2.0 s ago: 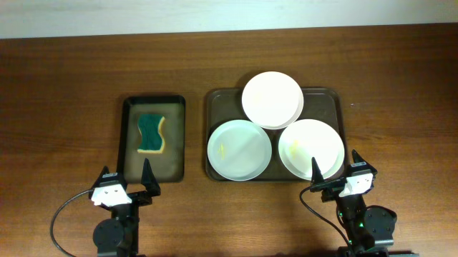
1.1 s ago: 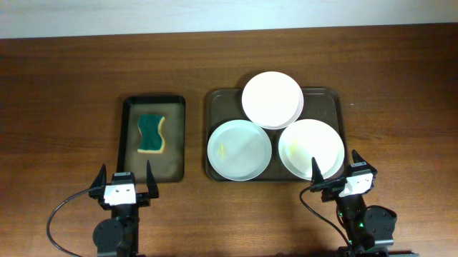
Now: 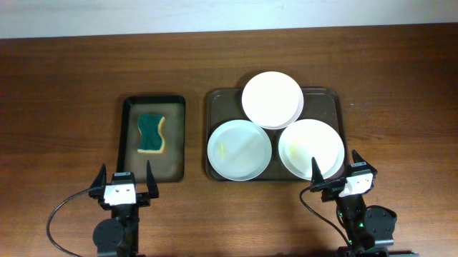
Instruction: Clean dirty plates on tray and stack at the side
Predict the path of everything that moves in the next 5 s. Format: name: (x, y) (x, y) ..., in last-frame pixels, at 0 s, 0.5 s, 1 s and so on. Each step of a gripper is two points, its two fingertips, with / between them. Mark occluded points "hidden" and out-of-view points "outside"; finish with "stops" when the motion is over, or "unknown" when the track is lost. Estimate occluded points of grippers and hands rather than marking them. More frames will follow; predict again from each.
robot's left gripper: (106, 165)/(147, 162) (106, 165)/(147, 162) (136, 154)/(175, 166) (148, 157)/(189, 187) (114, 100)/(157, 110) (124, 103)/(159, 98) (140, 136)/(169, 130) (154, 140)/(154, 140) (139, 129)/(166, 124) (143, 129)/(162, 125) (142, 147)/(164, 142)

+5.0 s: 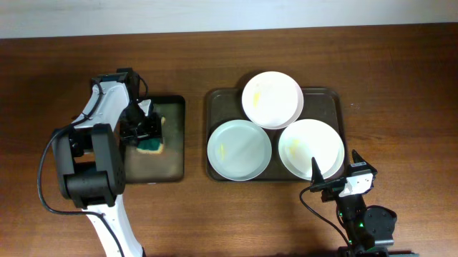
green and yellow sponge: (150, 134) (150, 134) (151, 133) (151, 133) (150, 133) (149, 136) (140, 118) (139, 116) (140, 130) (143, 137) (141, 134)
robot's left gripper: (144, 146)/(162, 143) (140, 142)/(167, 136) (152, 124)/(152, 124) (138, 145)/(168, 138) (148, 145)/(159, 142) (149, 133)/(155, 132) (145, 118)/(145, 118) (149, 126)/(149, 126) (140, 109)/(140, 109) (140, 111)/(140, 111) (148, 140)/(148, 140)

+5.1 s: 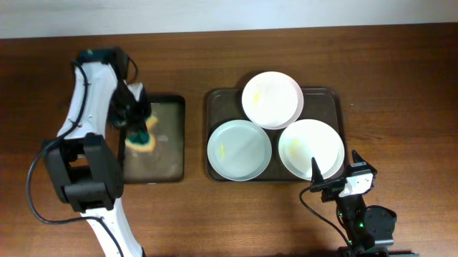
green and yellow sponge: (140, 133) (159, 106) (227, 148) (230, 150) (234, 152) (235, 153) stops
robot's left gripper: (146, 131)/(146, 131) (165, 93)/(165, 93) (231, 144)/(231, 144) (241, 151)/(241, 151) (240, 149)/(240, 149) (239, 149)/(239, 149) (239, 149)/(239, 149) (238, 150)/(238, 150) (232, 150)/(245, 149) (234, 150)/(244, 149) (239, 150)/(239, 150)
robot's right gripper: (314, 158)/(351, 151) (314, 158)/(351, 151) (314, 158)/(351, 151) (300, 165)/(333, 151) (332, 152)/(375, 138) (307, 125)/(333, 119) (269, 128)/(281, 127) (265, 134)/(274, 134) (261, 137)/(270, 137) (264, 141)/(268, 140) (264, 141)/(267, 141)

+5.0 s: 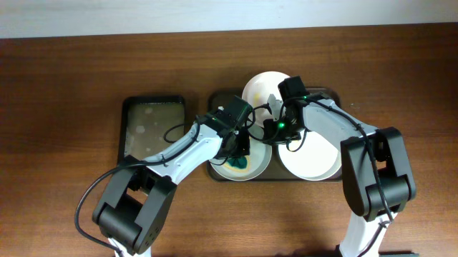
green and yellow sponge: (238, 155) (230, 152) (229, 149) (235, 148) (220, 146) (178, 132) (152, 133) stops
light blue plate: (240, 150) (238, 149) (237, 148) (237, 149) (237, 149) (240, 148) (241, 124) (252, 118) (249, 123) (345, 114) (396, 116)
robot's left gripper: (238, 151)/(239, 150) (222, 149)/(222, 149) (221, 136)/(221, 136) (235, 144)/(235, 144) (212, 144)/(212, 144) (169, 112)/(169, 112) (145, 124)/(145, 124) stops
robot's right gripper: (264, 141)/(267, 140) (266, 141)/(266, 141) (265, 142)/(265, 142) (265, 142)/(265, 142) (265, 142)/(265, 142) (269, 140)/(269, 140) (269, 106)/(269, 106) (267, 96)/(267, 95) (271, 103)/(271, 103) (381, 110)/(381, 110) (427, 146)/(427, 146)

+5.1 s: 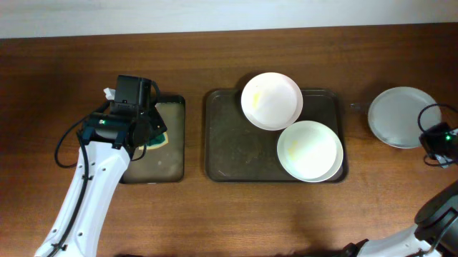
green and yellow sponge: (152, 135) (152, 135) (152, 135) (160, 133) (177, 128) (209, 130) (230, 135) (234, 137) (236, 140) (237, 142) (232, 144)
light blue plate: (404, 117) (386, 112) stops
pale pink plate: (272, 101) (272, 101) (272, 101) (263, 109) (245, 126) (239, 134) (239, 137) (238, 138) stops
robot's left gripper: (146, 127)/(146, 127) (146, 126)/(146, 126) (147, 126)/(147, 126) (148, 127)/(148, 127) (169, 123)/(169, 123) (212, 124)/(212, 124) (231, 125)/(231, 125) (237, 132)/(237, 132) (210, 138)/(210, 138) (237, 135)/(237, 135) (236, 139)/(236, 139)
robot's right gripper: (423, 139)/(425, 143) (353, 98)/(372, 109) (294, 97)/(317, 97) (294, 100)/(294, 100) (265, 123)/(265, 123) (266, 131)/(268, 131) (266, 132)/(267, 132) stops

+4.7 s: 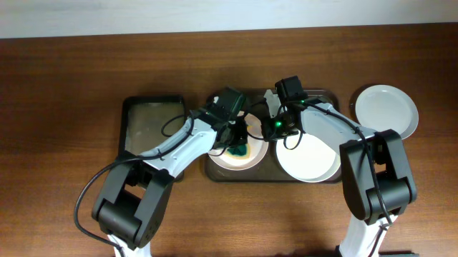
green and yellow sponge: (238, 143) (228, 145) (209, 127) (141, 132) (139, 135) stops
pale pink plate: (237, 141) (237, 141) (236, 141) (240, 109) (243, 112) (247, 114) (302, 116) (356, 117) (411, 119) (402, 116) (394, 114)
robot's left gripper: (239, 138)/(239, 138) (223, 141)/(223, 141) (198, 124)/(198, 124) (134, 124)/(134, 124) (128, 131)/(128, 131) stops
robot's right gripper: (265, 133)/(265, 133) (265, 133)/(265, 133) (265, 134)/(265, 134) (269, 95)/(269, 95) (259, 82)/(259, 81) (254, 93)/(254, 93) (381, 93)/(382, 93) (437, 127)/(442, 132) (397, 107)/(409, 115) (403, 113)/(403, 113) (368, 109)/(368, 109)

